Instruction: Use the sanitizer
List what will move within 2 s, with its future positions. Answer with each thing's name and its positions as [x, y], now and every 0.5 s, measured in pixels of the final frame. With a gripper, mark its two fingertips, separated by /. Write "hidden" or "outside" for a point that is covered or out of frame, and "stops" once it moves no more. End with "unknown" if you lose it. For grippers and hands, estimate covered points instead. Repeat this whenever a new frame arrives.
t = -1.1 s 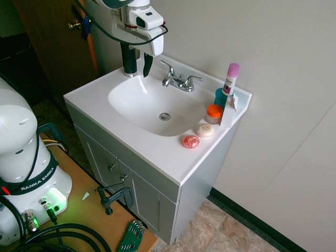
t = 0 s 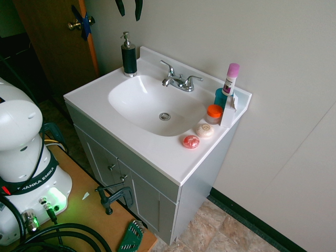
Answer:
gripper: [140, 18]/[125, 12] [134, 20]/[126, 18] [132, 27]/[129, 26] [128, 32]/[128, 32] [126, 34]/[126, 34]

